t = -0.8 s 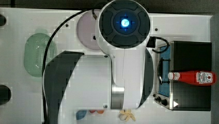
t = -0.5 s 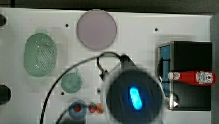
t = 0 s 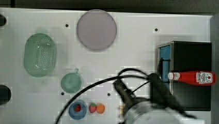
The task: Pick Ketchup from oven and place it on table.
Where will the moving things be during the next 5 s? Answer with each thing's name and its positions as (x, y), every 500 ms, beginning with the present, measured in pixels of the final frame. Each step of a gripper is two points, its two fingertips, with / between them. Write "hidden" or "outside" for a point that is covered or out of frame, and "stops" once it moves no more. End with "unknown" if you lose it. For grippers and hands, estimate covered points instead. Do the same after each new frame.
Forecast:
red ketchup bottle: (193, 78) (193, 78) (193, 78) (193, 78) (193, 78) (193, 78) (198, 74) (199, 66) (165, 44) (105, 46) hidden
gripper: (139, 112)/(122, 88) (174, 99)/(168, 76) (194, 93)/(193, 73) (209, 88)/(211, 69) (193, 87)/(195, 71) (193, 85)/(194, 71) (199, 80)/(200, 68) (202, 77)/(200, 62) (167, 53)/(158, 35) (111, 55)/(99, 42) (108, 75)/(101, 67)

